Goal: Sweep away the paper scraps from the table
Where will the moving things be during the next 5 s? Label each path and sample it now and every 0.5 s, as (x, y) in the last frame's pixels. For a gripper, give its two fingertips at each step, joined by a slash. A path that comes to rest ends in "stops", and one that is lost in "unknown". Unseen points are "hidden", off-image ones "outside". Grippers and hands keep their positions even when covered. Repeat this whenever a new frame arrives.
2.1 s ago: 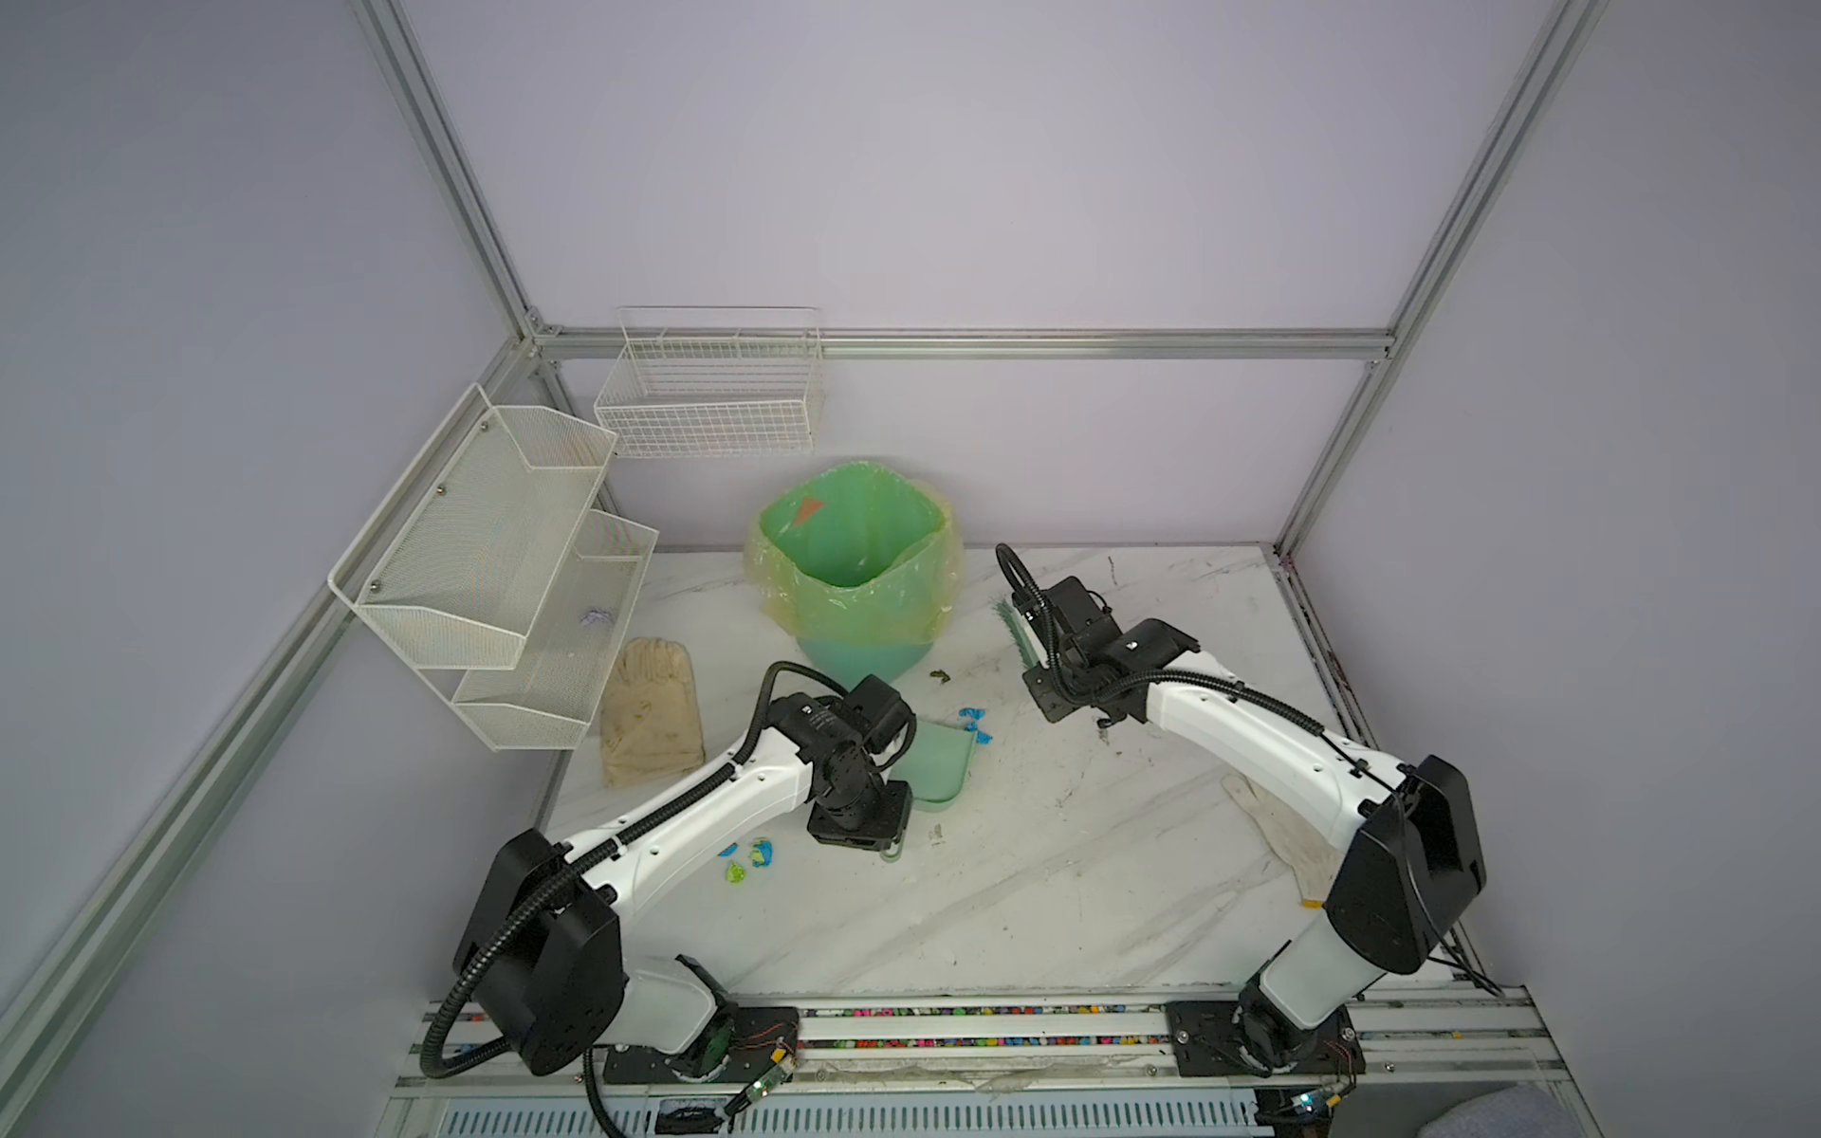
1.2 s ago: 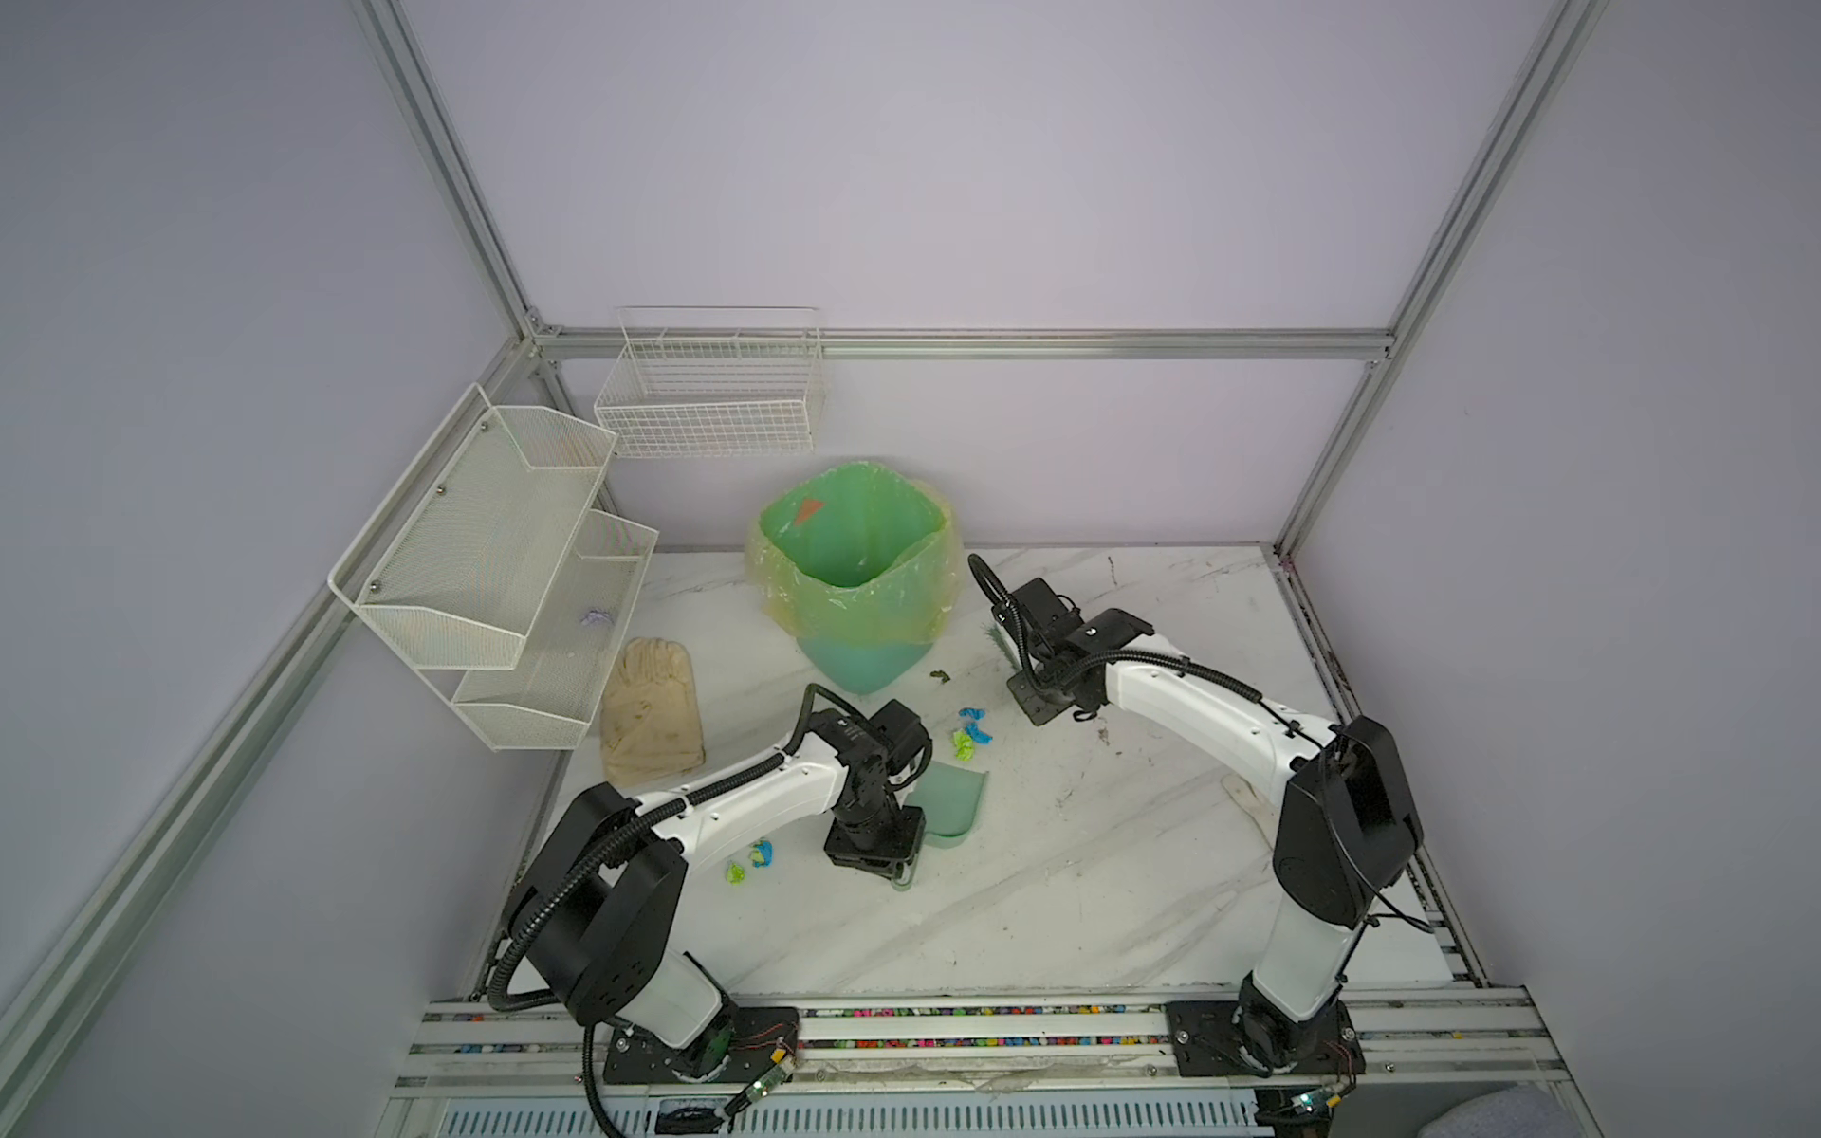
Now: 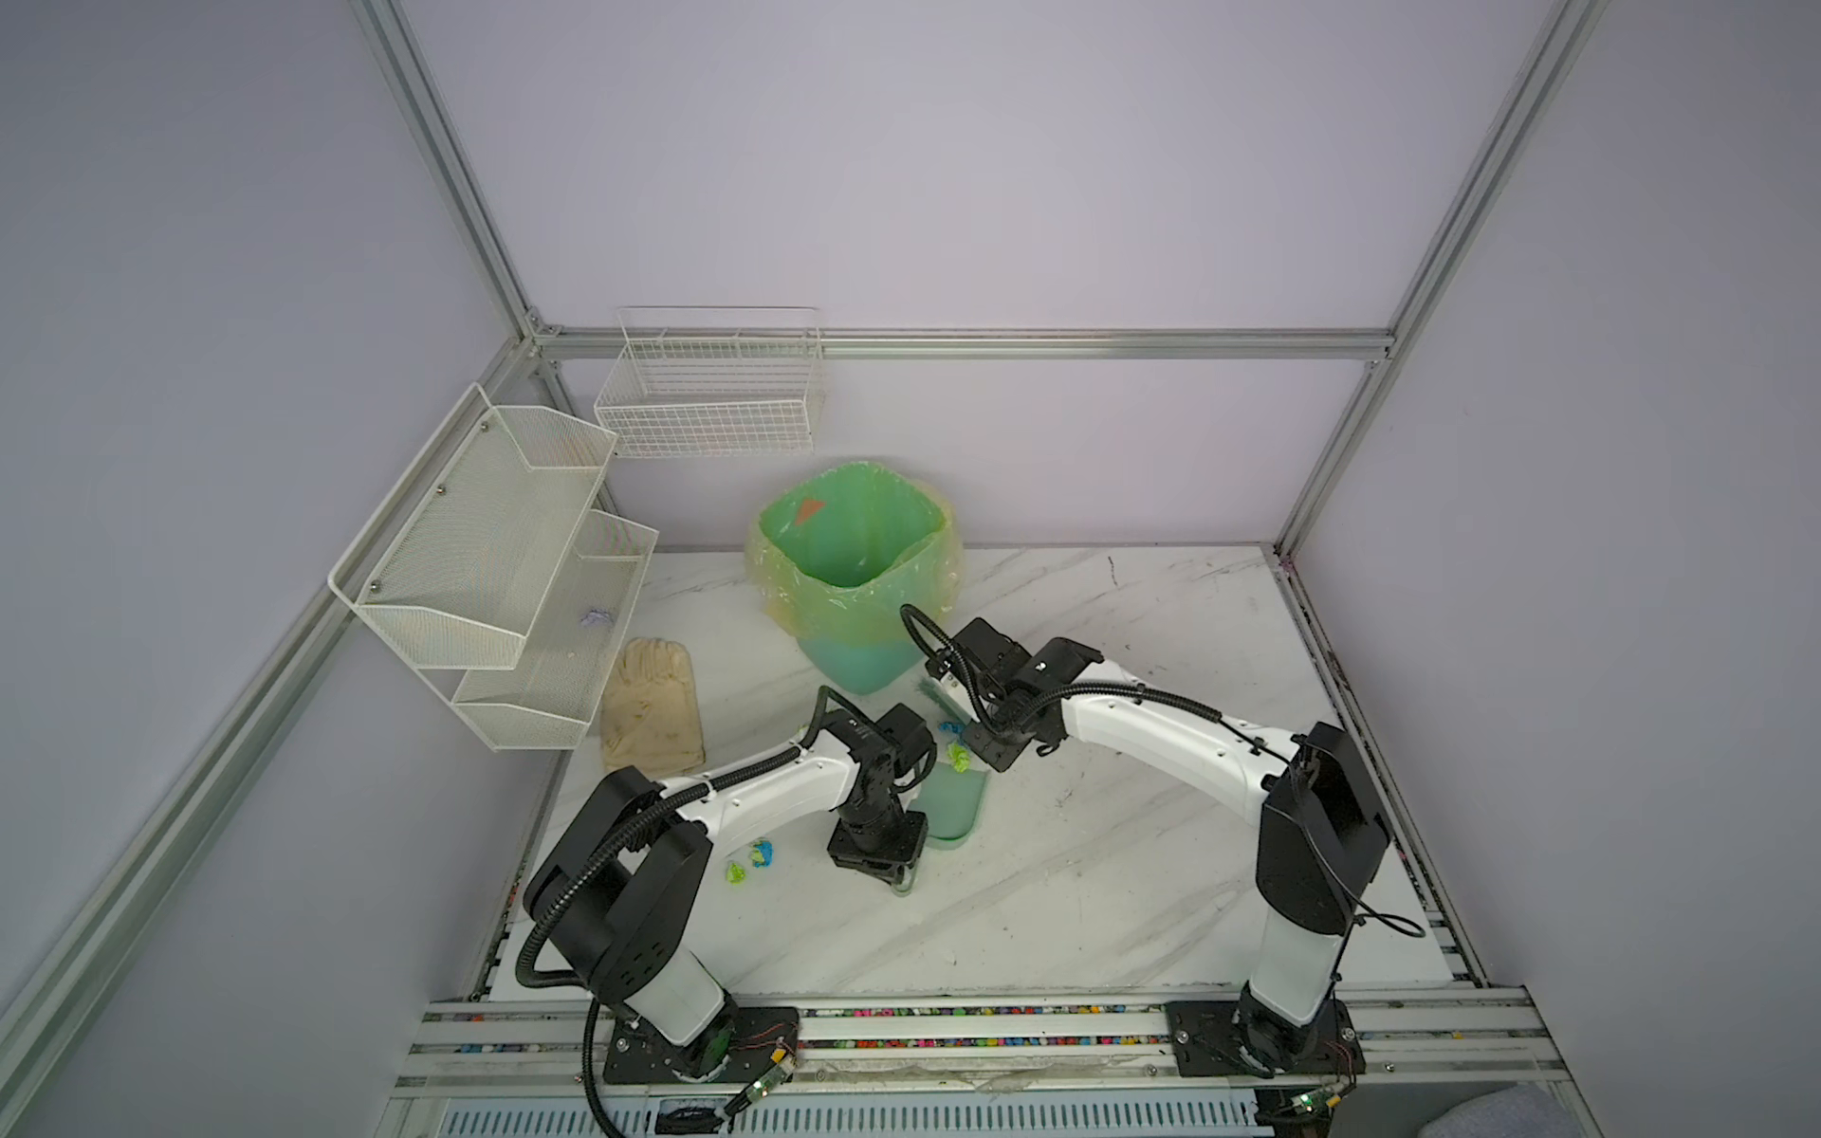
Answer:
green dustpan: (945, 811) (941, 811) (935, 809) (929, 807) (924, 793) (921, 757) (914, 753) (882, 735) (827, 724) (783, 714) (742, 684)
green hand brush: (953, 717) (953, 756) (950, 766) (951, 758) (967, 692) (983, 671) (1000, 673) (1006, 682) stops
blue paper scrap: (962, 745) (949, 791) (942, 807) (934, 818) (924, 805) (918, 771) (912, 768) (884, 755) (838, 749) (813, 752) (826, 745)
blue paper scrap: (950, 728) (930, 789) (929, 806) (926, 819) (918, 808) (913, 774) (909, 774) (883, 760) (835, 752) (800, 749) (772, 727)
lime green paper scrap: (959, 757) (950, 802) (949, 813) (946, 821) (938, 808) (936, 773) (929, 768) (900, 751) (848, 740) (816, 740) (814, 744)
lime green paper scrap: hidden (925, 791) hidden hidden hidden hidden hidden hidden hidden (825, 722) (827, 720)
robot's left gripper: (898, 881)/(899, 881) (896, 880)/(897, 880) (890, 879)/(892, 879) (886, 877)/(888, 877) (875, 869)/(876, 869) (869, 824)/(871, 824) (863, 825)/(865, 826) (835, 812)/(836, 812) (791, 811)/(792, 811) (763, 816)/(764, 816) (728, 806)/(730, 806)
robot's right gripper: (990, 739)/(995, 733) (978, 777)/(982, 770) (976, 789)/(981, 782) (985, 785)/(990, 778) (1006, 723)/(1013, 718) (1014, 708)/(1022, 705) (1034, 711)/(1041, 707) (1037, 719)/(1044, 716) stops

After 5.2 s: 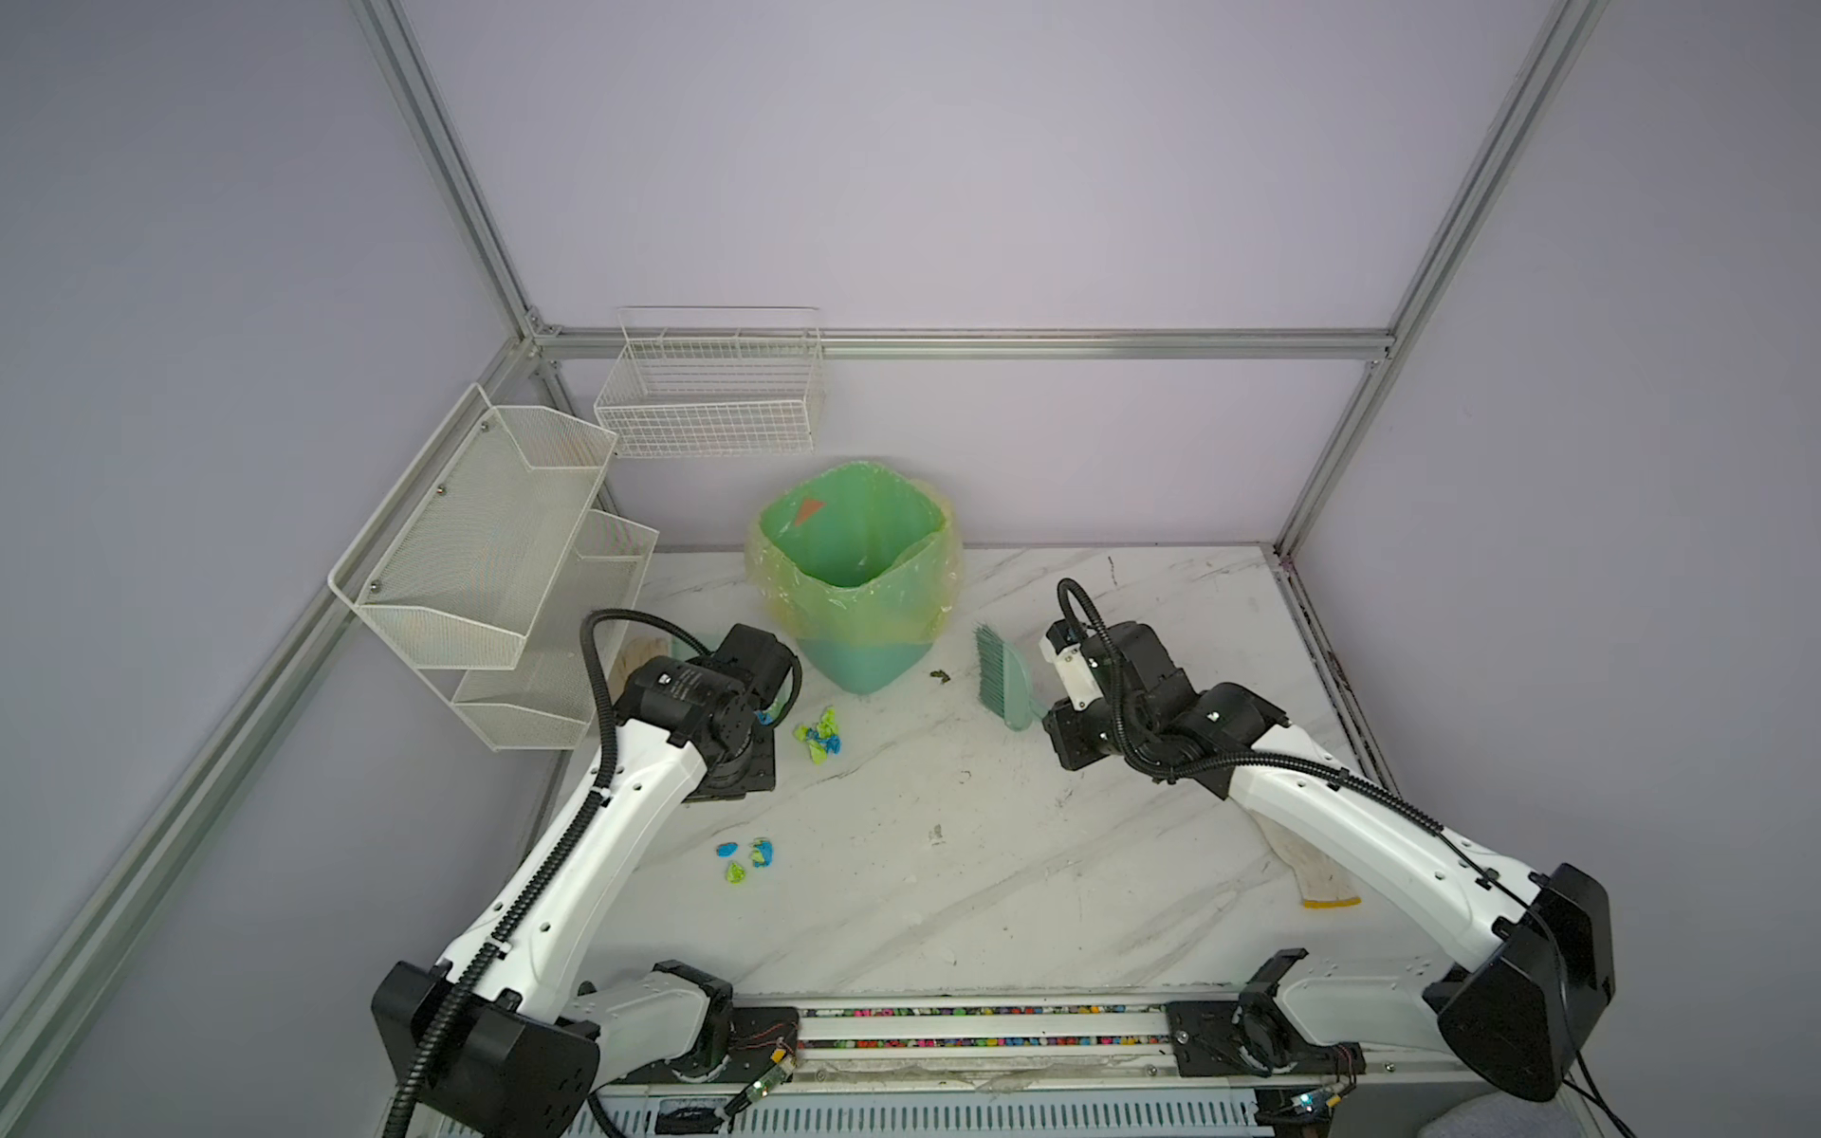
green dustpan: (728, 674) (691, 609) (697, 566) (703, 528) (731, 498) (780, 482) (830, 496) (828, 498) (812, 509) (806, 543) (801, 643)
green hand brush: (1013, 683) (1013, 680) (1010, 680) (1010, 679) (1011, 677) (1012, 677) (1013, 675) (1013, 674) (1010, 677) (998, 690) (975, 707)
blue paper scrap: (763, 720) hidden hidden hidden hidden (794, 498) hidden hidden hidden hidden hidden
robot's left gripper: (724, 781)/(726, 781) (701, 724)/(703, 724) (704, 681)/(706, 681) (702, 634)/(704, 634) (705, 610)/(707, 611) (738, 565)/(739, 566) (780, 557)/(781, 558) (770, 559)/(770, 560) (782, 603)/(784, 604) (770, 666)/(772, 666) (768, 756)/(769, 756)

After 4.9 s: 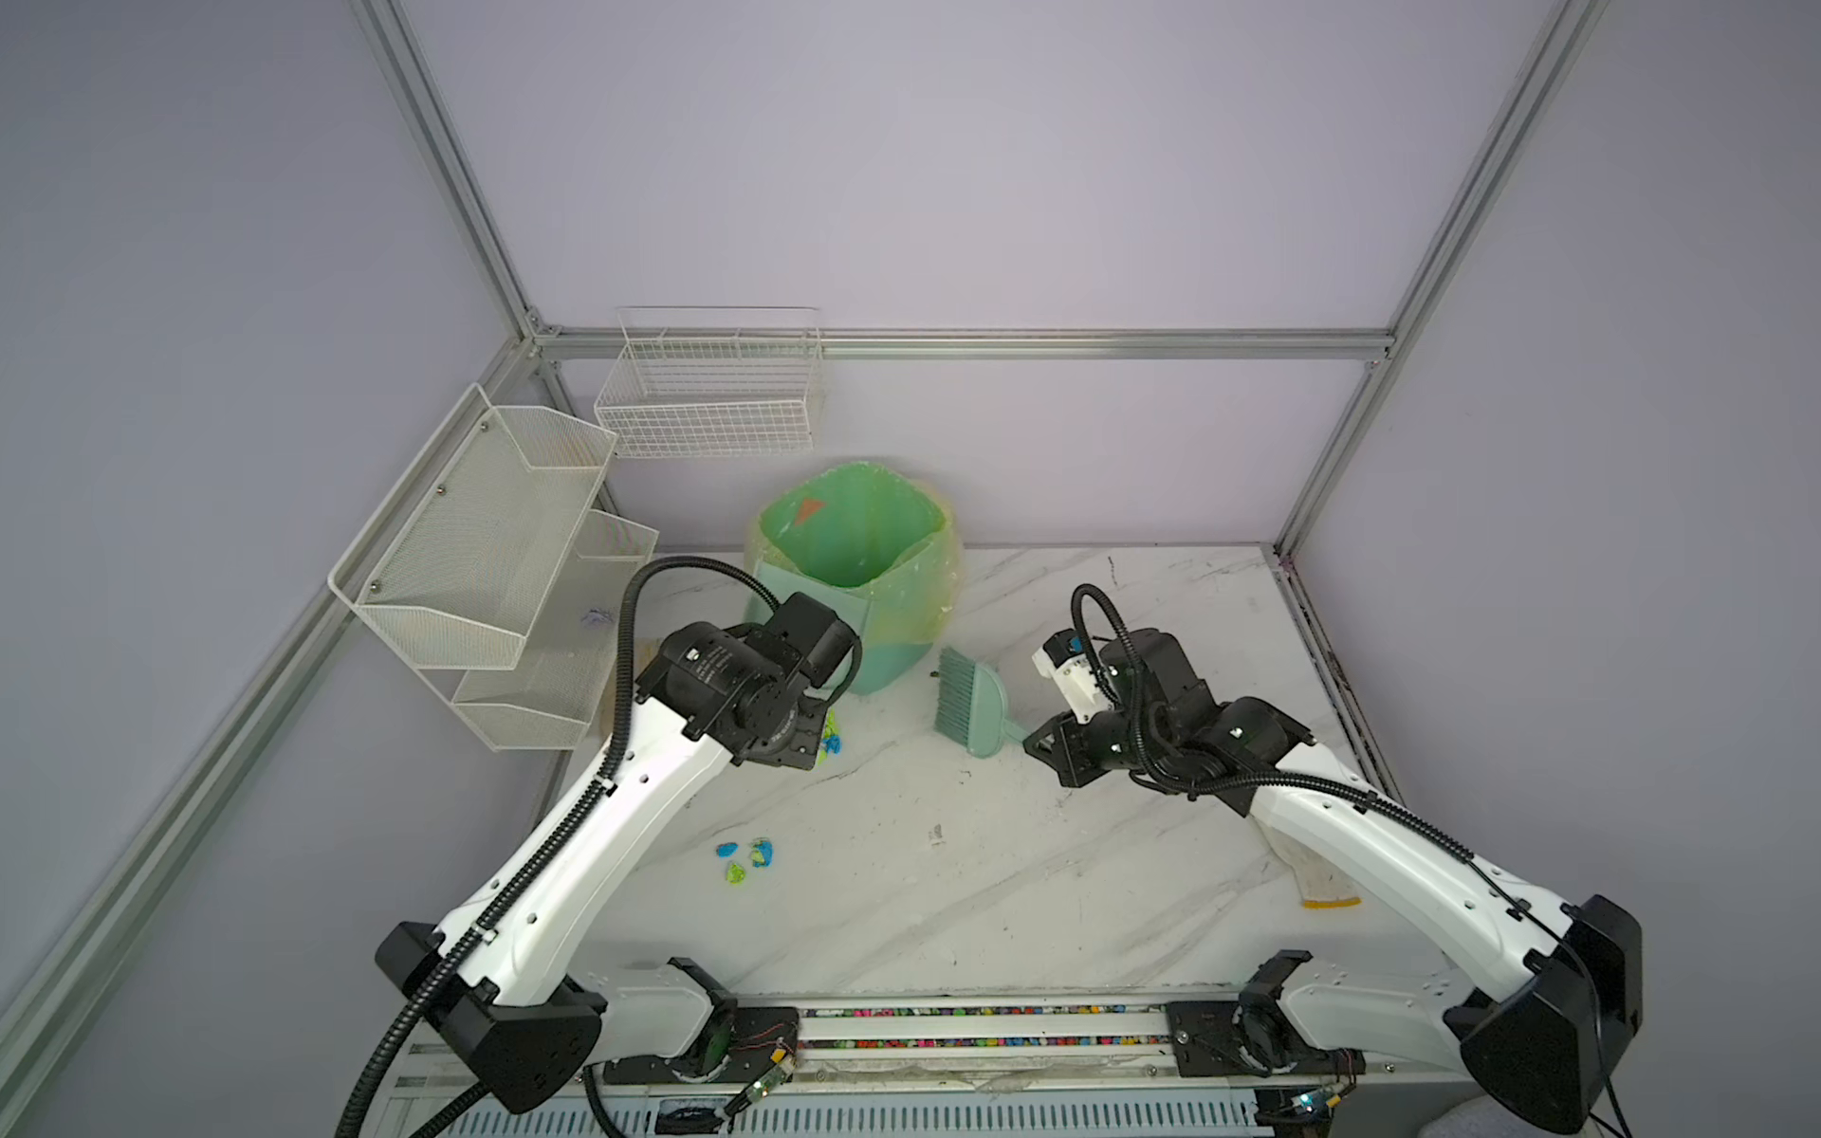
green dustpan: (800, 620) (805, 706) (784, 726) (759, 738) (750, 742) (750, 743) (753, 741) (774, 738) (837, 745) (865, 754) (889, 763)
green hand brush: (979, 708) (964, 703) (937, 719) (908, 739) (858, 737) (820, 743) (820, 741) (866, 739) (949, 729) (992, 675) (1029, 647)
blue paper scrap: (831, 743) hidden hidden (831, 743) hidden hidden hidden hidden hidden (979, 737) (979, 737)
lime green paper scrap: hidden hidden hidden (814, 745) hidden hidden hidden hidden hidden (950, 751) (950, 751)
lime green paper scrap: (828, 720) hidden hidden (828, 720) hidden hidden hidden hidden hidden (965, 706) (965, 706)
robot's left gripper: (772, 733)/(774, 734) (776, 794)/(778, 794) (755, 822)/(757, 822) (740, 820)/(742, 819) (740, 819)/(742, 819) (735, 823)/(737, 823) (738, 825)/(739, 824) (752, 826)/(754, 825) (825, 828)/(827, 828) (846, 833)/(847, 833) (853, 833)/(855, 833)
robot's right gripper: (1026, 746)/(1032, 743) (1013, 742)/(1018, 739) (1001, 745)/(1006, 744) (958, 768)/(963, 768) (902, 765)/(907, 765) (852, 782)/(858, 783) (838, 770)/(844, 771) (898, 760)/(903, 762) (993, 756)/(998, 760) (1018, 705)/(1023, 708) (1056, 666)/(1062, 668)

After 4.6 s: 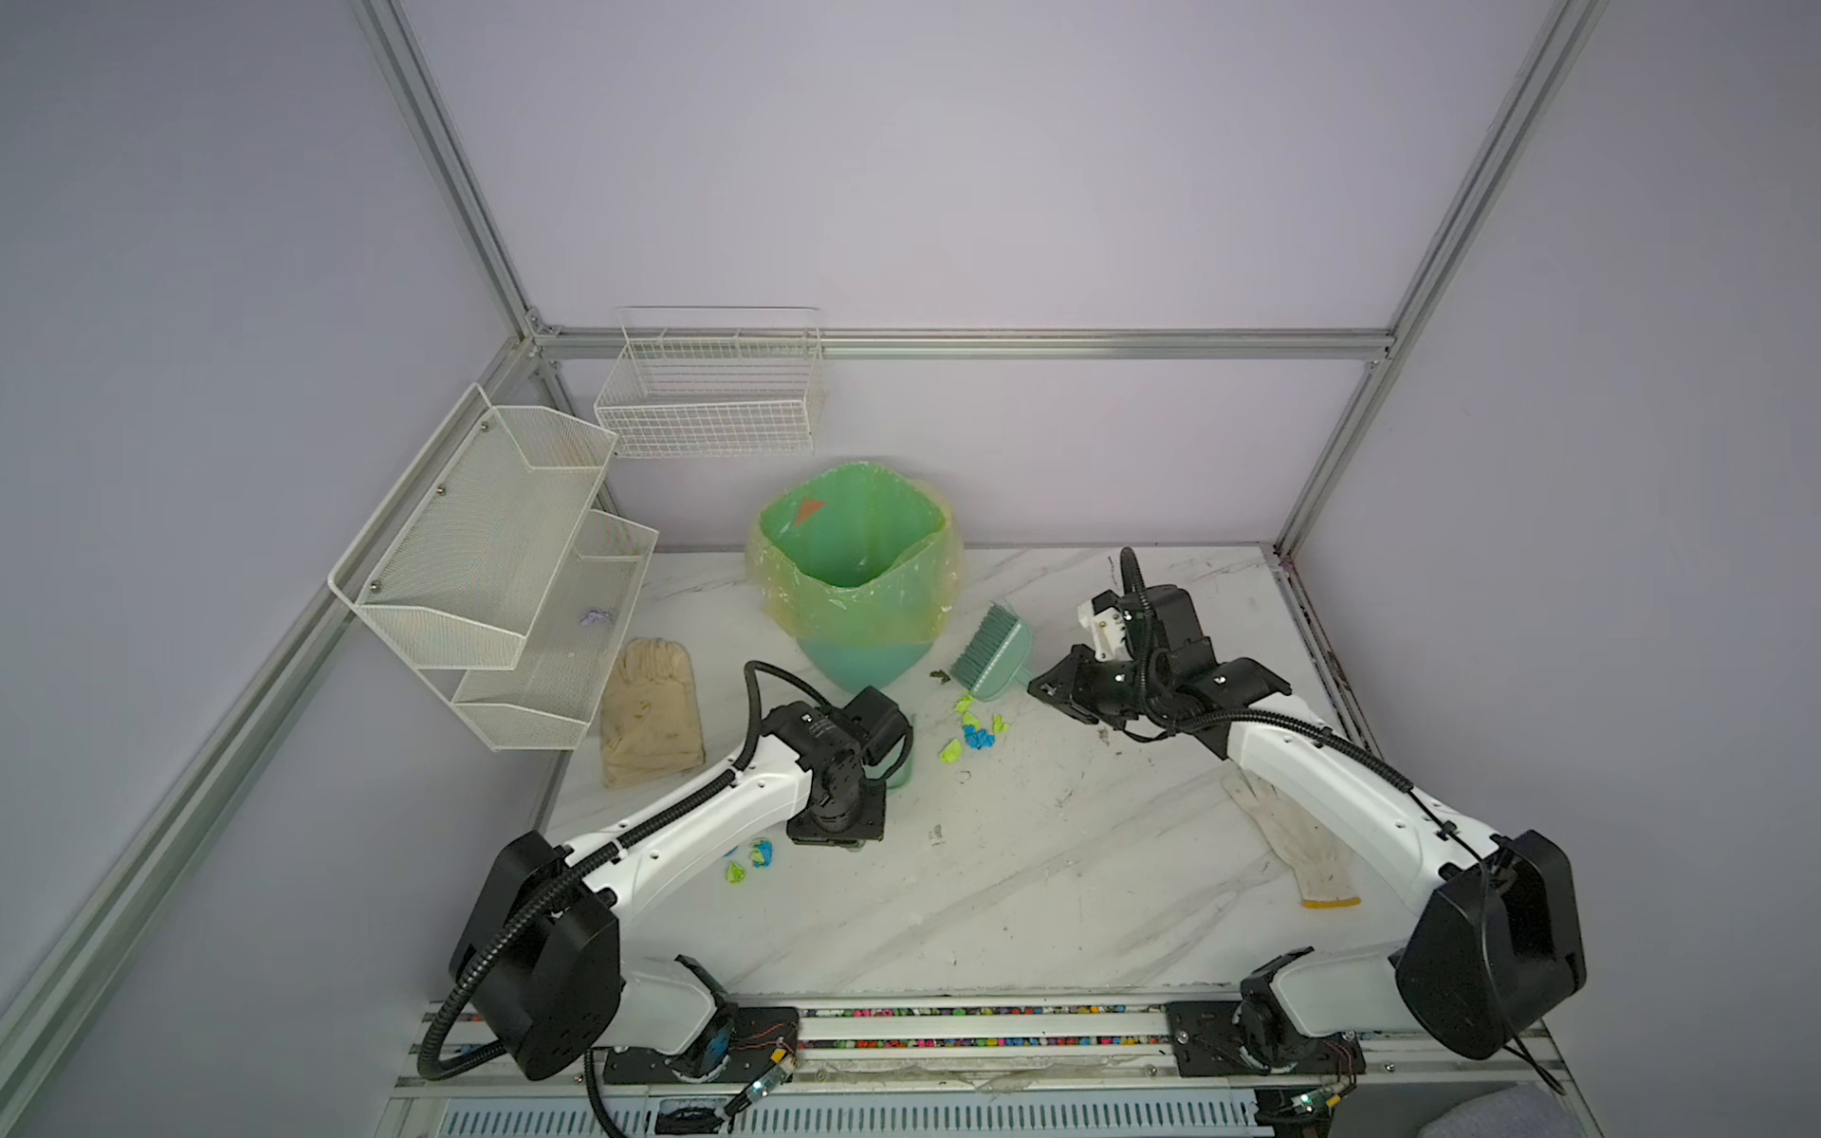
green dustpan: (868, 757) (896, 765) (918, 775) (927, 795) (933, 805) (931, 803) (929, 800) (922, 797) stops
green hand brush: (999, 657) (1039, 643) (1064, 646) (1056, 656) (1028, 671) (995, 692) (961, 713) (942, 725) (974, 643) (976, 629) (972, 660)
blue paper scrap: (979, 737) (979, 737) (979, 737) (979, 737) (979, 737) hidden hidden hidden hidden (919, 734) (919, 734)
robot's left gripper: (848, 834)/(849, 834) (860, 838)/(862, 838) (892, 849)/(893, 849) (895, 874)/(897, 874) (904, 881)/(905, 881) (902, 883)/(904, 883) (899, 879)/(900, 879) (895, 875)/(896, 875) stops
robot's right gripper: (1030, 688)/(1036, 691) (1064, 664)/(1071, 666) (1082, 674)/(1090, 674) (1075, 678)/(1083, 676) (1060, 699)/(1067, 697) (1040, 709)/(1047, 706) (999, 738)/(1006, 736) (974, 764)/(981, 762) (1005, 676)/(1012, 674) (1002, 666)/(1009, 663) (996, 700)/(1003, 697)

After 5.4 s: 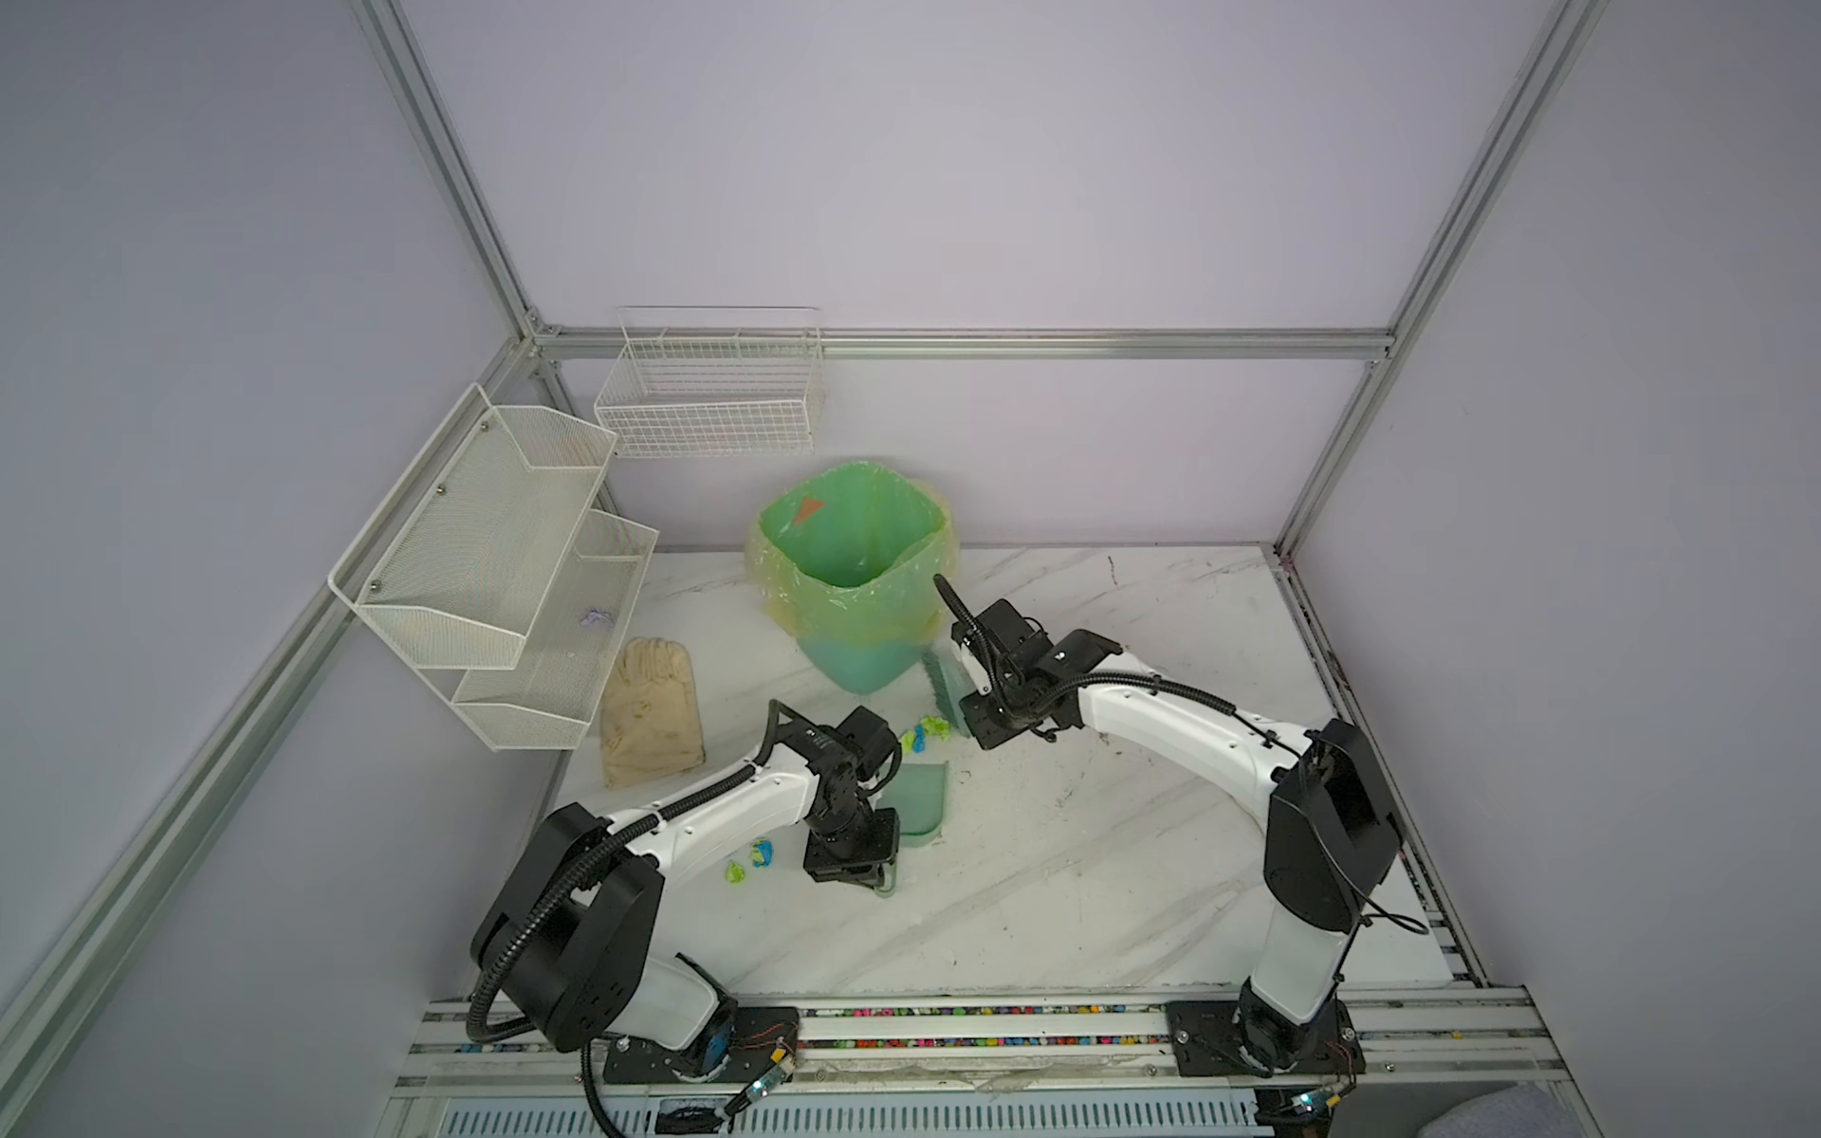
green dustpan: (905, 808) (905, 811) (905, 811) (888, 804) (878, 801) (874, 799) (871, 799) (868, 799) (852, 784) (811, 761) (751, 751)
green hand brush: (947, 694) (925, 740) (930, 771) (907, 719) (887, 712) (886, 735) (908, 733) (928, 694) (942, 699) (963, 695) (979, 683)
lime green paper scrap: (908, 743) hidden hidden hidden hidden hidden hidden (856, 797) hidden hidden hidden
lime green paper scrap: (942, 725) hidden hidden (893, 754) (892, 756) (893, 782) (894, 811) (889, 811) (876, 797) (837, 778) (782, 777)
robot's left gripper: (879, 883)/(880, 883) (880, 887)/(882, 887) (881, 889)/(882, 889) (864, 881)/(866, 880) (856, 880)/(857, 880) (854, 883)/(856, 882) (854, 882)/(855, 882) (845, 880)/(847, 879) (837, 869)/(839, 869) (807, 847)/(808, 847) (751, 853)/(753, 852)
robot's right gripper: (979, 723)/(985, 720) (965, 766)/(971, 762) (969, 792)/(975, 788) (944, 738)/(950, 733) (915, 721)/(921, 717) (917, 753)/(922, 748) (952, 767)/(957, 762) (966, 733)/(972, 729) (976, 737)/(983, 734) (996, 736)/(1003, 734) (1011, 727)/(1018, 725)

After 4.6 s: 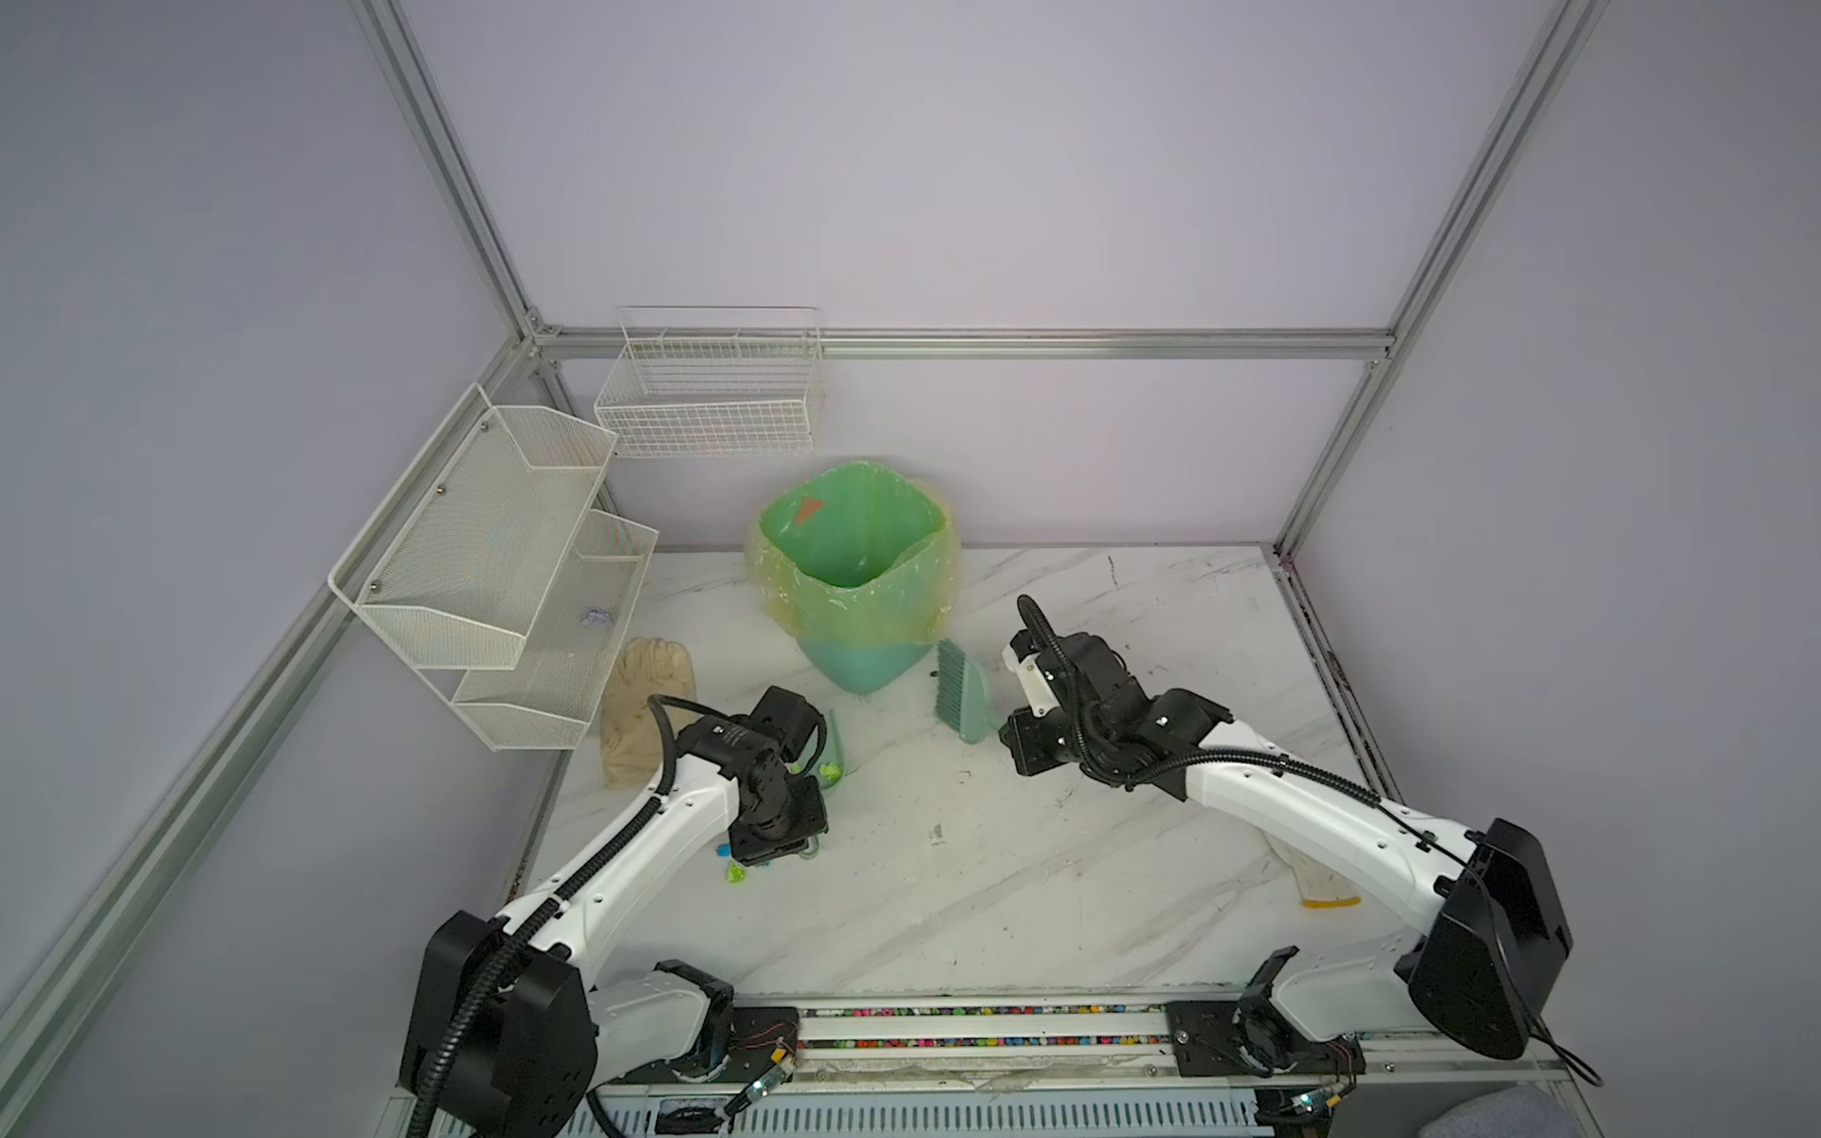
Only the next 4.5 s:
green dustpan: (802, 757) (745, 744) (720, 707) (707, 657) (705, 610) (723, 560) (748, 515) (767, 478) (792, 465) (782, 467)
blue paper scrap: hidden hidden hidden (735, 653) (730, 604) (752, 563) (771, 529) hidden hidden hidden
lime green paper scrap: hidden hidden hidden (723, 670) (716, 621) (730, 568) (748, 535) hidden hidden hidden
lime green paper scrap: (828, 774) (778, 768) (756, 722) (741, 675) (739, 625) (752, 578) (768, 546) hidden hidden hidden
robot's left gripper: (799, 846)/(801, 845) (740, 847)/(742, 846) (720, 797)/(722, 797) (702, 753)/(704, 752) (704, 700)/(706, 699) (712, 652)/(714, 652) (713, 595)/(714, 595) (731, 561)/(733, 562) (748, 557)/(749, 558) (727, 540)/(729, 541)

